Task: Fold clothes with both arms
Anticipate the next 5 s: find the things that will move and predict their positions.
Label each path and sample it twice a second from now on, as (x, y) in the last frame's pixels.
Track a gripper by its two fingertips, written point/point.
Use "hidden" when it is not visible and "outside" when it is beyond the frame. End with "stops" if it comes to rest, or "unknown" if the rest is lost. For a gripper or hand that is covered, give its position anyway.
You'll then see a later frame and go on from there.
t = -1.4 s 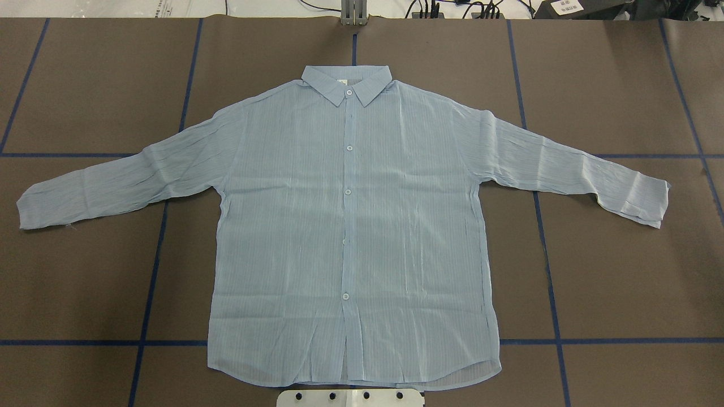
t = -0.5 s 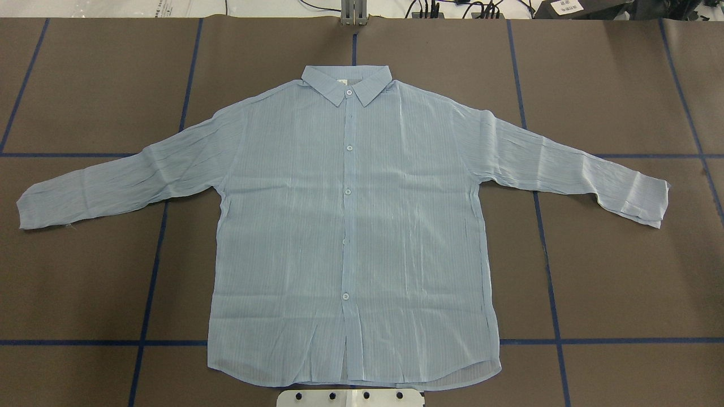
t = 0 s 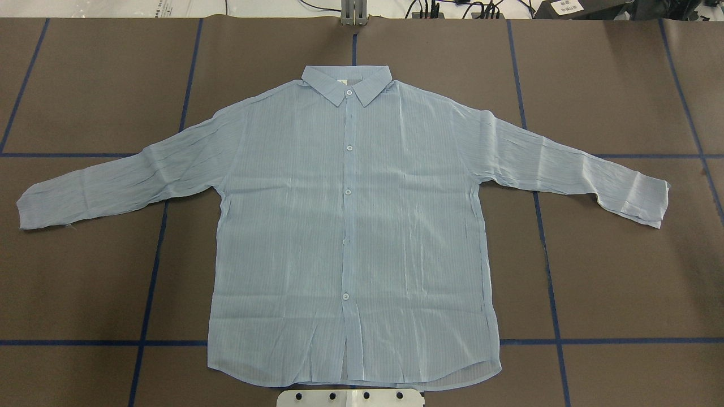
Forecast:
light blue button-up shirt: (348, 224) (348, 224) (348, 224) (348, 224) (348, 224) (348, 224) (348, 224) (348, 224) (341, 225) (334, 226) (328, 227)
robot's right gripper: outside (700, 163)/outside (669, 172)/(704, 177) (654, 177)/(688, 181) (652, 183)/(686, 187) (650, 188)/(678, 191) (647, 185)/(665, 187) (649, 181)/(649, 181) (624, 164)/(625, 164) (526, 146)/(527, 147) (394, 100)/(395, 101)

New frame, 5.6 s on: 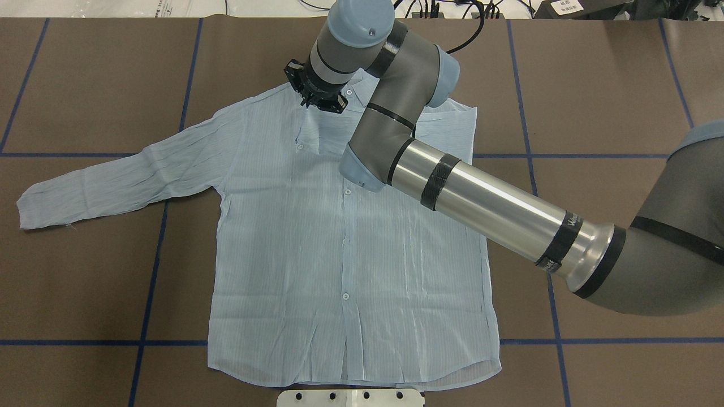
light blue button-up shirt: (324, 227) (324, 227) (324, 227) (324, 227) (324, 227) (324, 227) (325, 227) (327, 227) (336, 228) (347, 230) (351, 231)
robot's left gripper: outside outside outside outside/(22, 168) (9, 182)/(39, 185) (20, 191)/(45, 194) (28, 194)/(40, 196) (55, 176)/(55, 176) (125, 131)/(125, 130) (256, 110)/(256, 110) (370, 117)/(371, 116)
robot's right gripper: (306, 104)/(306, 105) (273, 110)/(293, 124) (254, 98)/(290, 126) (262, 93)/(297, 121) (290, 90)/(324, 119) (394, 63)/(426, 94) (454, 56)/(486, 86) (494, 34)/(526, 66) (572, 51)/(606, 74) (621, 82)/(657, 94) (632, 90)/(668, 99)

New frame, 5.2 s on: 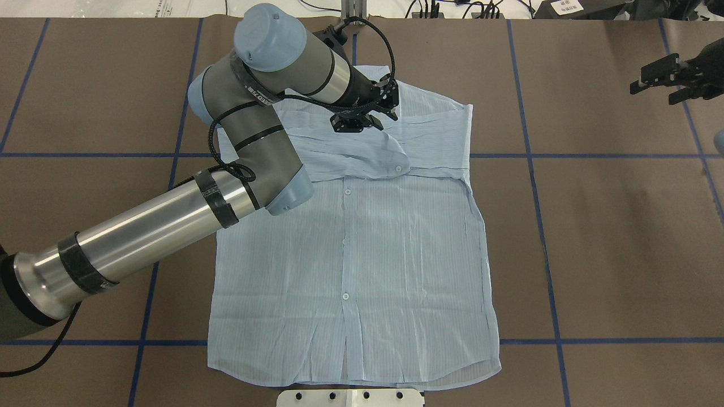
robot's left gripper: (386, 123)/(390, 120) (382, 141)/(420, 115) (339, 159)/(374, 134) (306, 157)/(340, 135) (293, 157)/(326, 138) (288, 160)/(320, 141) (288, 161)/(320, 141) (288, 161)/(320, 141) (286, 164)/(318, 144) (274, 211)/(309, 191) (233, 285)/(273, 270)
robot's right gripper: (632, 90)/(668, 99) (610, 98)/(646, 108) (527, 160)/(564, 176) (472, 257)/(512, 280) (456, 334)/(495, 358) (464, 351)/(503, 374) (472, 351)/(504, 369) (476, 346)/(503, 361) (493, 354)/(493, 354) (491, 350)/(491, 350) (491, 349)/(491, 349)

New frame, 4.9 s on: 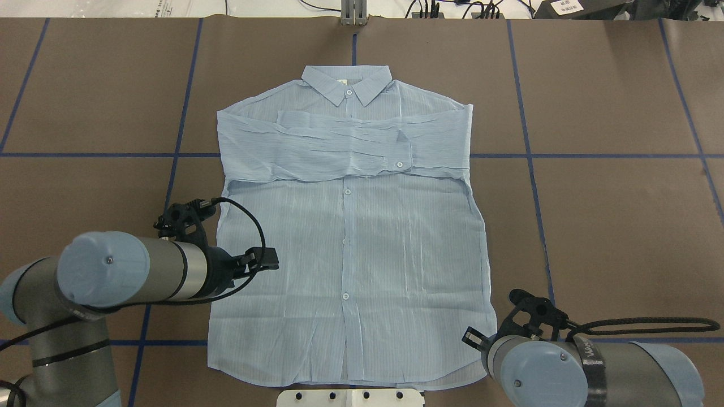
light blue button-up shirt: (352, 232) (352, 232) (352, 232) (352, 232) (352, 232) (352, 232) (352, 232) (351, 214) (349, 186) (347, 158) (345, 146)
robot's left gripper: (236, 278)/(276, 262) (218, 331)/(259, 312) (201, 351)/(241, 332) (201, 362)/(238, 343) (203, 364)/(235, 348) (219, 357)/(223, 355) (227, 357)/(227, 357) (239, 284)/(239, 284) (219, 196)/(219, 196) (213, 127)/(213, 127) (222, 86)/(222, 85)
robot's right gripper: (491, 349)/(491, 349) (490, 349)/(490, 349) (491, 349)/(491, 349) (489, 349)/(489, 350) (489, 349)/(489, 350) (488, 350)/(489, 350) (489, 338)/(489, 338) (482, 273)/(482, 273) (484, 186)/(484, 186) (485, 128)/(485, 128) (464, 97)/(464, 97)

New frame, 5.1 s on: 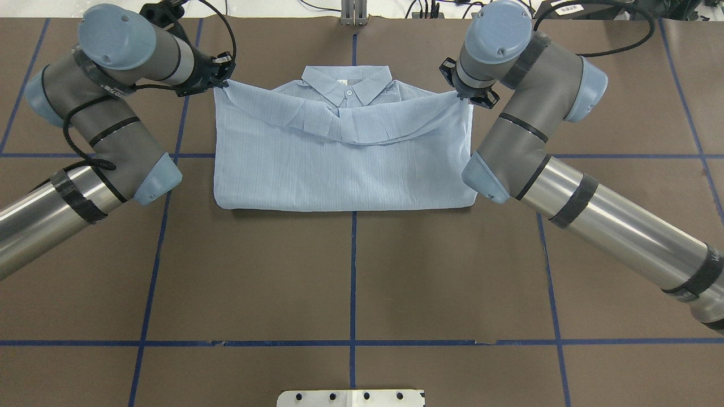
light blue button-up shirt: (345, 145) (345, 142) (345, 140) (345, 140) (345, 140) (345, 140) (345, 140) (345, 140) (346, 142) (356, 152) (393, 207)
robot's left gripper: (224, 84)/(224, 84) (227, 86)/(227, 86) (229, 85)/(230, 85) (230, 85)/(233, 84) (225, 82)/(237, 76) (217, 82)/(229, 76) (207, 81)/(219, 75) (200, 78)/(212, 72) (197, 78)/(209, 73) (196, 78)/(209, 73) (203, 76)/(215, 70)
robot's right gripper: (462, 95)/(462, 96) (462, 99)/(462, 99) (471, 95)/(471, 95) (465, 94)/(475, 100) (449, 101)/(475, 118) (454, 157)/(486, 182) (458, 180)/(487, 203) (453, 180)/(474, 199) (461, 185)/(466, 189) (479, 203)/(480, 204) (506, 292)/(506, 292)

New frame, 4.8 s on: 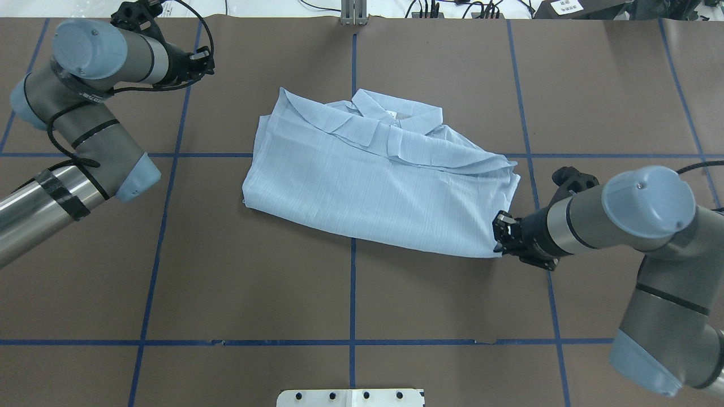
light blue button-up shirt: (379, 175) (415, 257) (423, 270) (424, 271) (424, 271) (424, 271) (415, 266) (400, 254) (376, 230) (351, 207) (343, 199)
robot's left gripper: (199, 76)/(211, 71) (212, 88)/(225, 82) (242, 142)/(257, 130) (258, 218)/(285, 196) (277, 248)/(303, 229) (288, 243)/(305, 231) (290, 228)/(293, 226) (274, 165)/(274, 165) (286, 85)/(286, 84) (274, 68)/(294, 57) (219, 67)/(243, 55)
robot's right gripper: (496, 248)/(497, 248) (507, 383)/(507, 384) outside (480, 270)/(520, 306) (487, 208)/(523, 243) (488, 204)/(524, 239) (489, 205)/(524, 239) (487, 203)/(522, 238) (479, 193)/(513, 227) (441, 196)/(476, 228) (379, 245)/(421, 264)

